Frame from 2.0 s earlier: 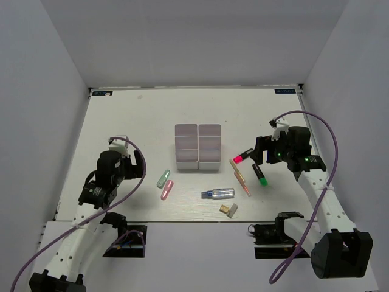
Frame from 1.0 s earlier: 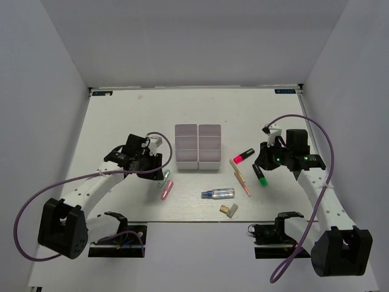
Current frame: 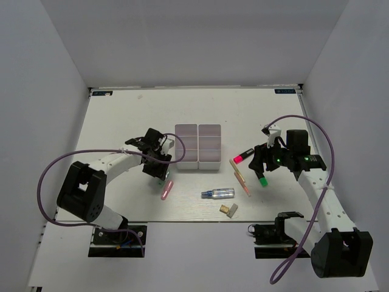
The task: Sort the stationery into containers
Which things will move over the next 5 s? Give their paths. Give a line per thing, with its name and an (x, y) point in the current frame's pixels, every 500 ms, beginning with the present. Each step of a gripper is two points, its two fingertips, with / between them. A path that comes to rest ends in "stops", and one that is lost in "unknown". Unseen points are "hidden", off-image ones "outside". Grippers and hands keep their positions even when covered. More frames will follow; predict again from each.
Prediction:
translucent green capsule-shaped case: (163, 179) (163, 179) (162, 177) (163, 163) (165, 149) (177, 133) hidden hidden hidden hidden hidden
robot's left gripper: (156, 176)/(165, 179) (157, 178)/(165, 181) (158, 179)/(163, 181) (155, 179)/(160, 181) (158, 157)/(164, 158) (176, 131)/(180, 134) (183, 129)/(186, 133) (184, 125)/(186, 130) (182, 126)/(186, 132) (185, 127)/(185, 127) (150, 173)/(165, 177)
robot's right gripper: (249, 165)/(261, 160) (249, 165)/(261, 160) (249, 165)/(261, 159) (249, 165)/(261, 159) (255, 163)/(255, 163) stops

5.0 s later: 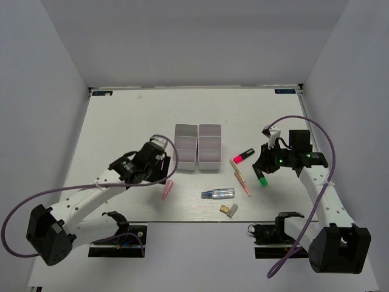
translucent pink capsule-shaped case: (167, 190) (167, 190) (167, 190) (169, 188) (171, 178) (182, 144) (193, 119) (181, 135) hidden hidden hidden
robot's left gripper: (150, 173)/(165, 177) (155, 191)/(170, 191) (161, 187)/(173, 188) (165, 188)/(170, 189) (167, 178)/(172, 180) (180, 140)/(185, 140) (197, 115)/(202, 116) (180, 136)/(184, 139) (183, 129)/(186, 134) (185, 129)/(186, 134) (189, 125)/(190, 130)

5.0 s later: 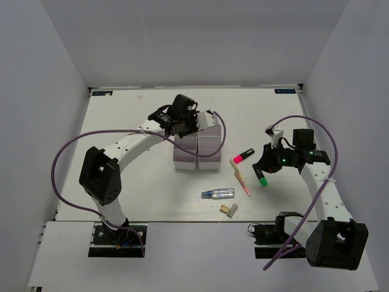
black highlighter with pink cap: (244, 156) (244, 156) (244, 156) (244, 156) (244, 156) (244, 156) (244, 156) (244, 156) (245, 158) (244, 159) (237, 132)
robot's left gripper: (189, 125)/(190, 130) (188, 128)/(189, 133) (186, 125)/(189, 133) (187, 123)/(188, 125) (141, 160)/(160, 164) (135, 173)/(154, 175) stops
robot's right gripper: (255, 166)/(255, 166) (255, 166)/(256, 166) (256, 166)/(256, 165) (257, 166)/(257, 166) (256, 168)/(257, 152) (249, 157)/(245, 145) (244, 167)/(239, 156) (241, 165)/(235, 154) (244, 163)/(240, 158) (242, 165)/(240, 160) (232, 134)/(233, 130)

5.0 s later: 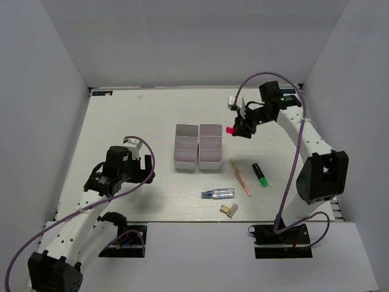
black highlighter with pink cap: (237, 132) (214, 113) (207, 113) (208, 120) (208, 123) (208, 125) (207, 129) (207, 133) stops
robot's right gripper: (232, 134)/(233, 129) (208, 112)/(208, 108) (203, 111)/(203, 107) (204, 118)/(203, 114) (204, 121)/(203, 118) (204, 124)/(203, 120) (205, 125)/(203, 120) (210, 118)/(210, 118) (250, 140)/(251, 139) (259, 181)/(270, 175) (256, 174)/(266, 170)

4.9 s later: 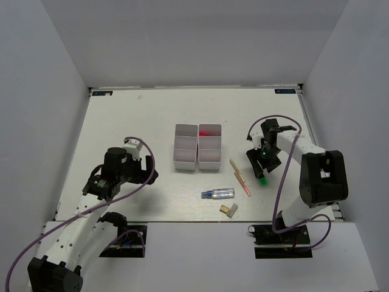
black highlighter with green cap: (260, 175) (260, 175) (260, 175) (261, 174) (248, 150) (215, 115) (203, 122) (205, 125) hidden hidden hidden
robot's left gripper: (140, 171)/(157, 174) (140, 171)/(157, 174) (140, 171)/(157, 174) (140, 171)/(157, 173) (140, 171)/(157, 174) (139, 171)/(157, 174) (139, 172)/(157, 174) (139, 172)/(157, 174) (139, 172)/(157, 174) (140, 172)/(157, 174) (160, 177)/(165, 178)
robot's right gripper: (257, 177)/(268, 172) (254, 173)/(264, 169) (256, 173)/(264, 169) (257, 173)/(261, 171) (243, 147)/(247, 145) (212, 111)/(214, 109) (199, 118)/(201, 115) (202, 125)/(204, 122) (203, 129)/(205, 125) (204, 128)/(206, 124) (222, 137)/(232, 126)

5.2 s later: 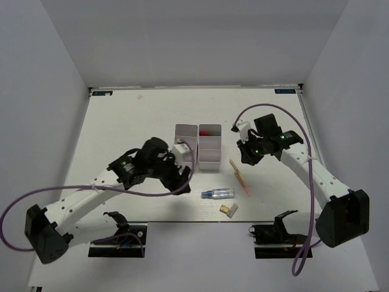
clear bottle with blue cap: (218, 194) (218, 194) (218, 194) (218, 194) (218, 194) (218, 194) (217, 194) (194, 159) (181, 135) (184, 129) (183, 128)
robot's left gripper: (182, 179)/(190, 190) (192, 182)/(198, 196) (208, 182)/(212, 197) (217, 181)/(221, 196) (223, 188)/(227, 201) (226, 192)/(228, 198) (224, 191)/(226, 198) (206, 149)/(211, 156) (182, 119)/(189, 122) (182, 118)/(188, 120) (188, 123)/(193, 126)
robot's right gripper: (242, 161)/(242, 161) (246, 171)/(253, 166) (248, 168)/(259, 160) (248, 170)/(260, 161) (251, 169)/(263, 160) (251, 169)/(264, 160) (260, 163)/(260, 163) (253, 168)/(263, 161) (255, 168)/(255, 168) stops

